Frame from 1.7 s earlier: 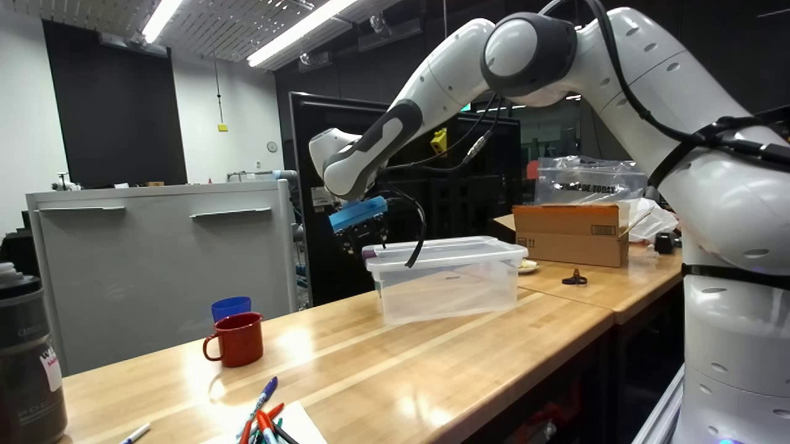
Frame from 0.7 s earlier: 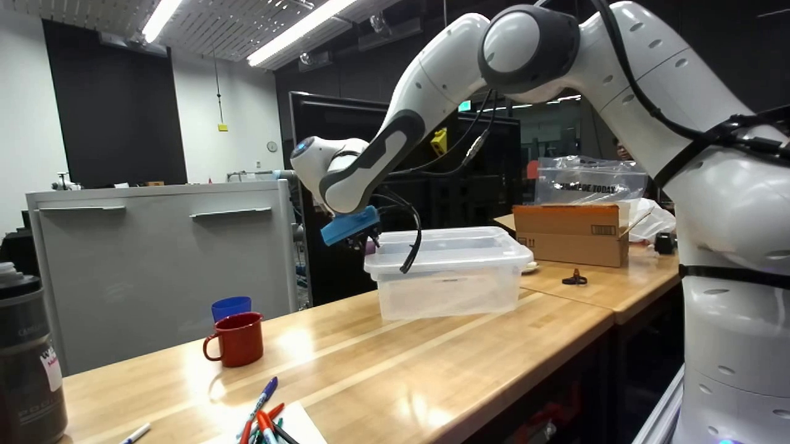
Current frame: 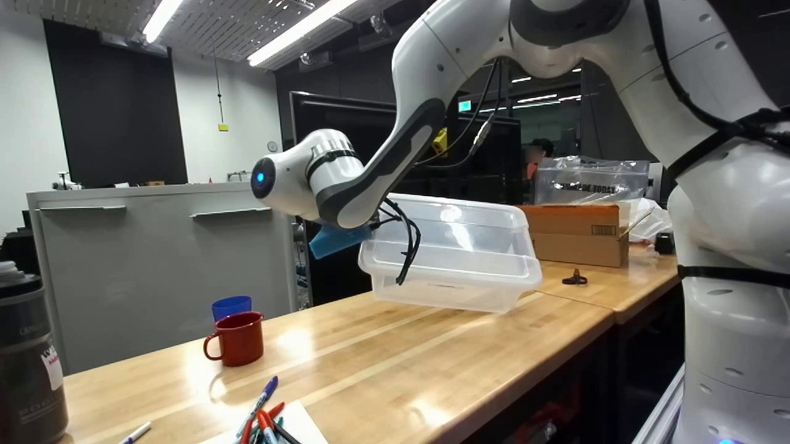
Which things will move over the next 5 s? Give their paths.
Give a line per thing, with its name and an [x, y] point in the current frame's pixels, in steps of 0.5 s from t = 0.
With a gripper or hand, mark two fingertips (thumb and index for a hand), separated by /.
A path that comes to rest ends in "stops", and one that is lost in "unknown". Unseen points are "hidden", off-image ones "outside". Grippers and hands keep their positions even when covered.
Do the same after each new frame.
clear plastic bin: [449, 264] [456, 272] [463, 281] [468, 286] stops
clear plastic lid: [451, 239] [457, 245] [463, 250] stops
human hand: outside outside outside [608, 196]/[602, 200] [607, 197]/[601, 200] [606, 197]/[600, 201] [599, 176]/[593, 176] [591, 155]/[585, 152] outside outside outside
gripper: [376, 218]/[364, 223] [384, 209]/[373, 214] [384, 191]/[374, 196] [376, 171]/[367, 177] [362, 186]/[352, 193] [353, 185]/[341, 192] [351, 189]/[337, 194] [362, 218]/[348, 220] [380, 228]/[364, 230] [406, 211]/[373, 223] [413, 231]/[381, 248]

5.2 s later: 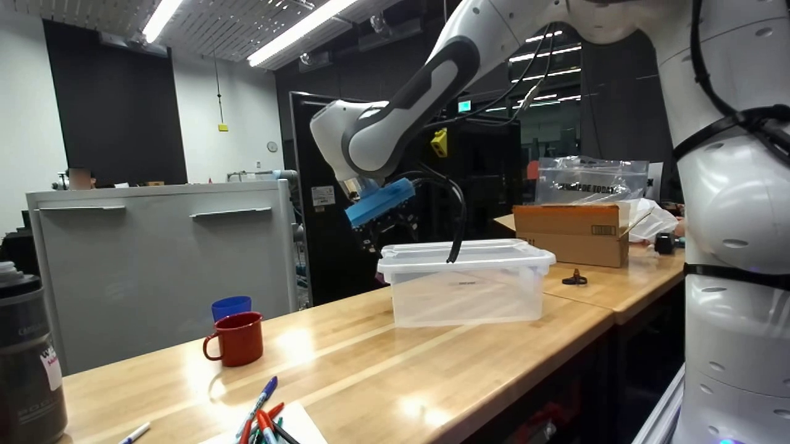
gripper: [413, 238]/[382, 256] [409, 242]/[378, 262] [399, 234]/[367, 254] [397, 236]/[366, 255] [399, 238]/[370, 256] [402, 245]/[375, 262] [396, 252]/[383, 260] [390, 255]/[389, 256] [394, 252]/[378, 262] [396, 250]/[367, 269] [401, 247]/[373, 266]

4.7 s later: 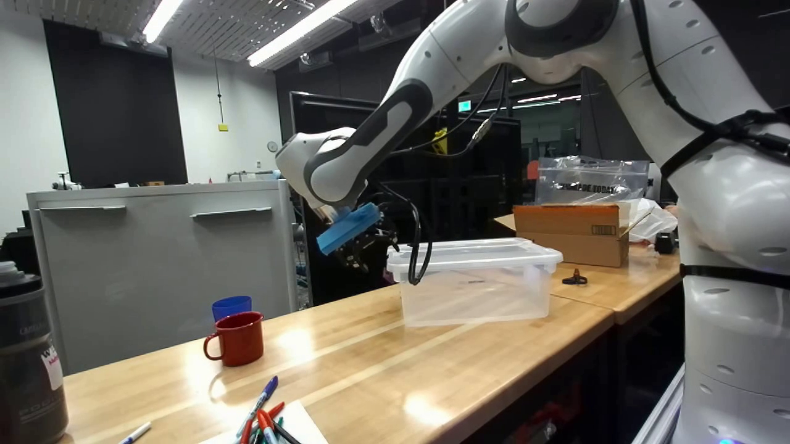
clear plastic lid: [473, 254] [474, 254] [475, 254] [476, 254] [477, 254] [481, 253] [484, 252] [485, 248] [485, 242] [483, 234] [481, 224]
gripper: [397, 250]/[368, 269] [403, 245]/[376, 264] [412, 242]/[386, 262] [415, 242]/[389, 262] [416, 246]/[390, 266] [414, 254]/[397, 268] [413, 257]/[401, 266] [412, 254]/[402, 262] [411, 244]/[402, 251] [411, 229]/[402, 236] [408, 203]/[398, 209]

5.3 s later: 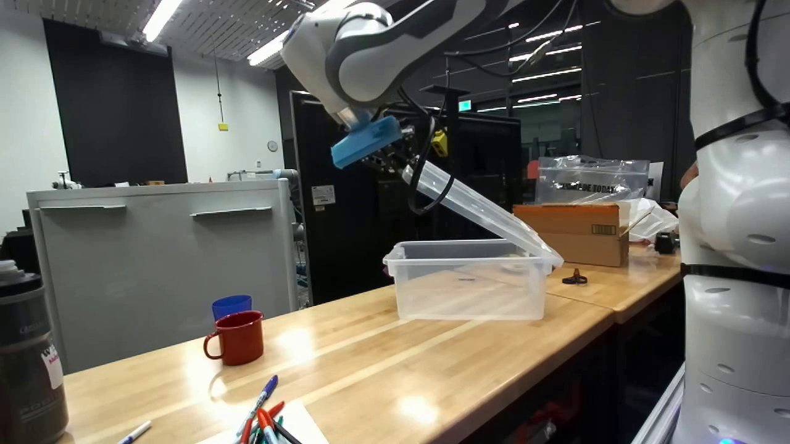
clear plastic bin: [469, 281] [464, 281] [474, 282] [480, 282] [484, 281] [487, 280] stops
clear plastic lid: [481, 212] [495, 198] [505, 199] [504, 201] [501, 202] [499, 203] [497, 218] [489, 254] stops
gripper: [415, 171]/[403, 176] [446, 130]/[432, 134] [456, 137]/[442, 144] [460, 141]/[447, 149] [445, 152]/[433, 160] [450, 158]/[439, 165] [450, 156]/[439, 164] [430, 142]/[419, 152] [436, 144]/[416, 161] [448, 176]/[419, 203] [436, 201]/[408, 230]

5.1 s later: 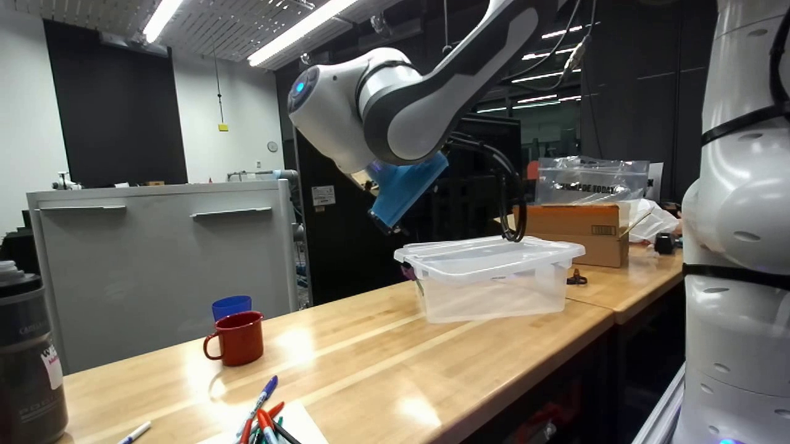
clear plastic bin: [491, 280] [491, 280] [491, 280] [491, 280] [491, 280] [491, 280] [491, 280] [491, 280] [491, 280] [470, 279] [449, 279]
clear plastic lid: [489, 255] [489, 255] [489, 255] [489, 255] [489, 255] [489, 255] [489, 255] [489, 255] [488, 254] [472, 242] [456, 229]
gripper: [434, 201]/[407, 231] [424, 203]/[397, 236] [417, 213]/[390, 245] [403, 213]/[378, 243] [399, 223]/[376, 250] [401, 231]/[379, 257] [409, 235]/[389, 260] [413, 245]/[400, 261] [411, 244]/[403, 254] [399, 218]/[392, 227] [387, 186]/[378, 194]

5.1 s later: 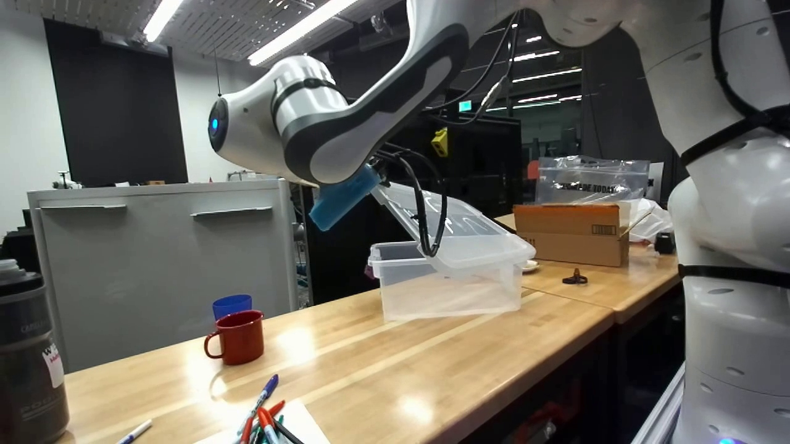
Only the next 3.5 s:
clear plastic lid: [454, 227] [466, 214] [486, 215] [499, 257] [517, 315] [509, 330] [501, 345] [496, 353]
gripper: [387, 184]/[379, 191] [410, 159]/[401, 164] [455, 151]/[446, 152] [475, 159]/[461, 160] [474, 163]/[443, 165] [439, 195]/[403, 200] [421, 216]/[385, 226] [421, 216]/[385, 226]

